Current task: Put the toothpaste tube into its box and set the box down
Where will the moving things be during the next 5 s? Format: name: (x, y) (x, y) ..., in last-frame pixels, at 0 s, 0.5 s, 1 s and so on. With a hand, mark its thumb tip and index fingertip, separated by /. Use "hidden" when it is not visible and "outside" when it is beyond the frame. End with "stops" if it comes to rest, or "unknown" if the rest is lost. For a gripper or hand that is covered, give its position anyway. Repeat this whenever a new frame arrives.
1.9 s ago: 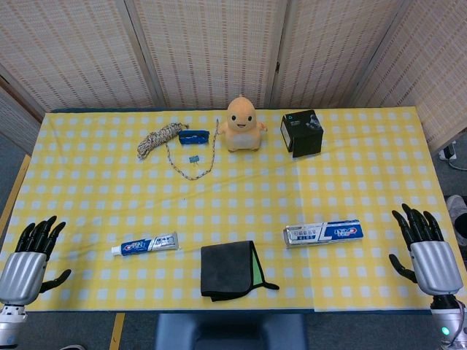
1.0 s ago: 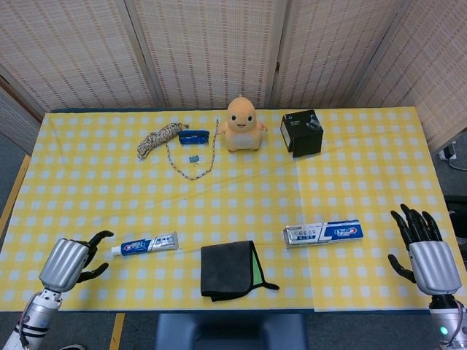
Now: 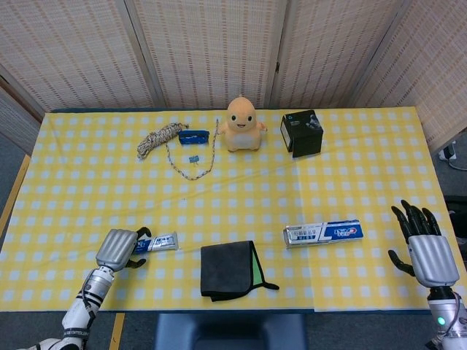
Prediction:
toothpaste tube: (146, 245) (146, 245) (146, 246) (151, 249) (156, 252) (162, 256) (164, 257) (160, 256) (158, 255) (157, 253) (157, 243)
toothpaste box: (323, 233) (323, 233) (323, 233) (323, 233) (323, 233) (323, 233) (323, 233) (323, 233) (321, 234) (317, 233) (302, 227)
left robot hand: (145, 260)/(150, 236) (153, 257)/(157, 233) (158, 255)/(160, 236) (163, 256)/(163, 240) (166, 257)/(164, 241) (166, 261)/(163, 244) (164, 264)/(161, 245) (160, 263)/(157, 244) (157, 262)/(155, 244) (157, 260)/(154, 241) (156, 250)/(152, 231)
right robot hand: (389, 251)/(392, 206) (391, 250)/(394, 206) (393, 249)/(397, 206) (390, 251)/(392, 208) (379, 250)/(376, 207) (360, 246)/(353, 209) (343, 244)/(334, 214) (332, 245)/(326, 219) (328, 246)/(323, 221) (324, 245)/(320, 219) (308, 240)/(304, 209)

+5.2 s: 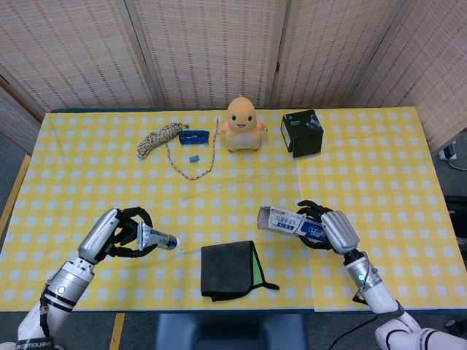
toothpaste tube: (157, 238) (173, 227) (182, 225) (197, 228) (202, 226) (205, 226) (208, 230) hidden hidden hidden hidden
toothpaste box: (295, 225) (270, 230) (249, 234) (236, 239) (231, 240) (229, 240) (230, 240) (232, 240) (251, 236) (284, 232) (296, 234)
left robot hand: (155, 245)/(151, 226) (173, 234)/(166, 212) (183, 234)/(178, 210) (198, 237)/(193, 211) (203, 235)/(198, 208) (205, 235)/(199, 210) (209, 242)/(204, 199) (209, 245)/(202, 171) (185, 238)/(179, 170) (132, 241)/(140, 189) (105, 246)/(113, 197)
right robot hand: (300, 237)/(297, 204) (275, 242)/(271, 208) (256, 247)/(251, 212) (242, 253)/(238, 219) (237, 256)/(232, 220) (234, 256)/(230, 220) (236, 256)/(230, 220) (240, 255)/(234, 220) (259, 250)/(253, 215) (290, 244)/(286, 210) (302, 245)/(298, 213)

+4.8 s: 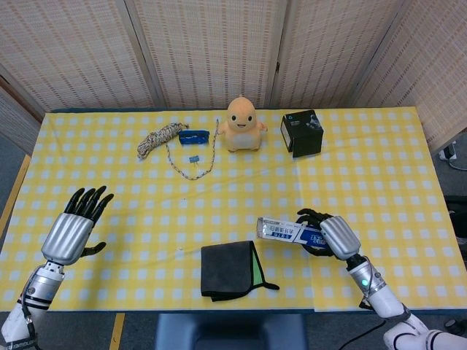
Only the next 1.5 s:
left robot hand: (105, 244)/(113, 195) (104, 249)/(112, 201) (98, 251)/(104, 202) (84, 256)/(87, 206)
right robot hand: (302, 244)/(298, 213) (303, 246)/(298, 212) (313, 250)/(303, 210) (336, 248)/(326, 206)

